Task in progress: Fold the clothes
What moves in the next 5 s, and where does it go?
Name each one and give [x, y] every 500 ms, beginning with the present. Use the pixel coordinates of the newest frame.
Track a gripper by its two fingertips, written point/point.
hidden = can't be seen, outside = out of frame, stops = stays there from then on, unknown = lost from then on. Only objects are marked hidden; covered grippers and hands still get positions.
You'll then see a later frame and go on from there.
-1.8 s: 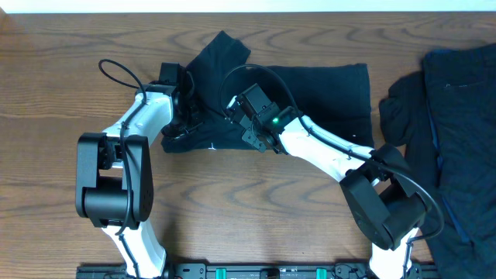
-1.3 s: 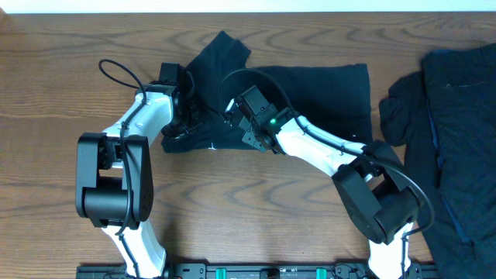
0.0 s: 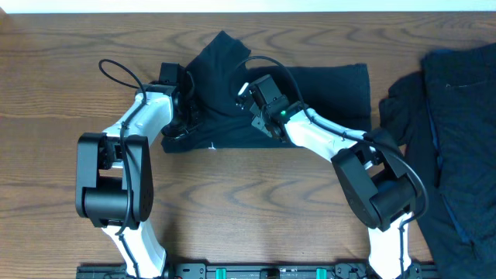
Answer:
robot's left gripper: [190, 130]/[190, 130] [190, 130]/[190, 130] [190, 130]/[190, 130] [190, 130]/[190, 130] [190, 130]/[190, 130] [190, 130]/[190, 130] [190, 130]/[190, 130] [190, 130]/[190, 130] [187, 130]/[188, 130] [180, 125]/[181, 124] [180, 143]/[180, 142]
robot's right gripper: [263, 114]/[271, 104] [268, 107]/[278, 96] [280, 109]/[295, 95] [299, 128]/[313, 115] [299, 133]/[314, 119] [312, 124]/[327, 111] [320, 106]/[339, 94] [331, 103]/[355, 94] [339, 116]/[341, 116] [335, 133]/[335, 133] [337, 145]/[337, 145]

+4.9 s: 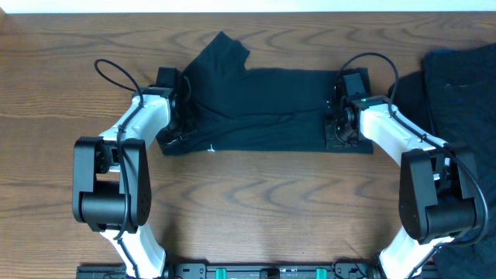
dark teal T-shirt: [266, 105] [266, 123] [265, 125] [265, 125] [265, 125] [265, 126] [265, 135] stops
robot's left gripper: [181, 138]/[181, 138] [175, 169]/[175, 169] [171, 179]/[172, 179] [169, 120]/[169, 119] [177, 124]/[178, 123] [179, 124]/[180, 123] [177, 136]/[177, 136] [172, 104]/[176, 103] [181, 62]/[194, 62] [200, 75]/[214, 78] [199, 77]/[213, 81]
robot's right gripper: [337, 142]/[337, 142] [342, 164]/[342, 164] [345, 174]/[345, 174] [336, 132]/[336, 132] [337, 114]/[337, 114] [339, 125]/[339, 125] [344, 141]/[344, 141] [341, 117]/[358, 118] [366, 105]/[383, 109] [364, 101]/[381, 106] [363, 101]/[379, 105]

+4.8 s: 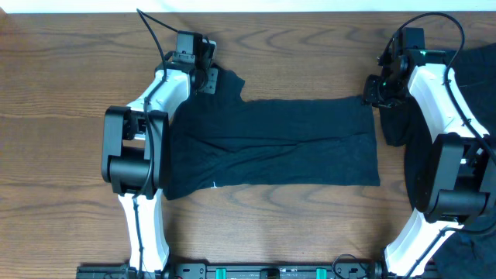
dark teal T-shirt: [265, 138] [265, 138] [265, 138] [265, 138] [265, 138] [265, 138] [265, 138] [264, 138] [265, 144] [266, 153] [267, 161]
robot's left gripper: [199, 76]/[214, 80] [195, 79]/[206, 82] [193, 79]/[204, 82] [193, 79]/[204, 81] [193, 78]/[204, 81] [192, 78]/[203, 81] [197, 80]/[198, 80] [193, 75]/[193, 75] [181, 96]/[182, 96] [176, 137]/[177, 137] [176, 158]/[177, 158]
robot's right gripper: [364, 101]/[380, 104] [362, 99]/[379, 101] [359, 93]/[375, 95] [355, 98]/[371, 98] [356, 98]/[373, 98] [356, 98]/[370, 98] [362, 98]/[362, 98] [359, 102]/[359, 102] [366, 113]/[366, 113] [367, 138]/[367, 138] [372, 150]/[372, 150]

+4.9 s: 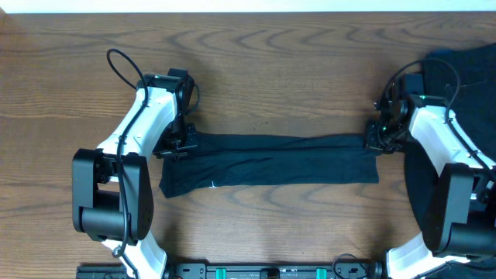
dark teal T-shirt: [267, 161] [267, 161] [267, 161] [267, 161] [267, 161] [267, 161] [265, 159] [256, 144] [254, 140] stops
robot's left gripper: [176, 158]/[177, 158] [176, 169]/[177, 169] [173, 170]/[180, 169] [166, 157]/[190, 153] [182, 162]/[183, 162] [183, 153]/[184, 153] [183, 154]/[184, 154] [176, 121]/[177, 121] [175, 113]/[175, 113] [177, 110]/[178, 110] [181, 124]/[182, 124]
robot's right gripper: [372, 147]/[372, 147] [372, 151]/[372, 151] [371, 154]/[371, 154] [362, 124]/[388, 131] [347, 142]/[347, 142] [340, 145]/[340, 145] [340, 143]/[340, 143] [338, 124]/[338, 124] [319, 109]/[319, 109] [286, 120]/[286, 119] [279, 128]/[279, 128]

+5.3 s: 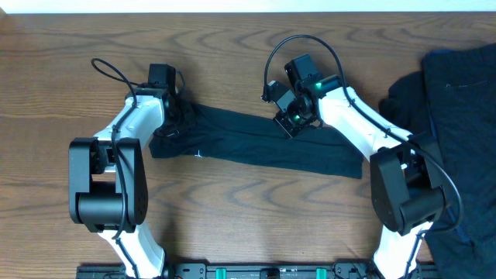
robot's left gripper: [183, 127]/[184, 126] [183, 127]/[184, 126] [183, 126]/[184, 126] [183, 125]/[184, 125] [183, 125]/[184, 125] [182, 122]/[182, 122] [179, 116]/[180, 116] stops
robot's right gripper: [279, 126]/[279, 126] [281, 139]/[281, 139] [281, 150]/[281, 150] [277, 157]/[280, 155] [263, 147]/[284, 128] [254, 148]/[268, 136] [254, 146]/[261, 141] [249, 144]/[260, 135] [251, 143]/[261, 135] [252, 144]/[261, 137] [253, 148]/[263, 140]

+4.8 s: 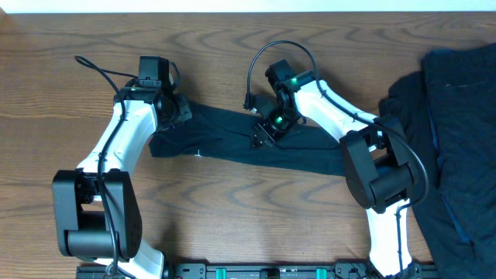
robot's left gripper: [179, 116]/[180, 116] [179, 116]/[180, 116] [179, 116]/[180, 116] [180, 117]/[180, 116] [199, 115]/[199, 115] [209, 122]/[210, 122] stops
robot's right gripper: [253, 147]/[263, 139] [252, 153]/[262, 145] [249, 160]/[260, 151] [248, 163]/[259, 154] [247, 165]/[261, 154] [247, 165]/[261, 154] [249, 160]/[265, 150] [262, 148]/[279, 137] [268, 165]/[283, 156] [268, 181]/[281, 174] [287, 151]/[293, 148]

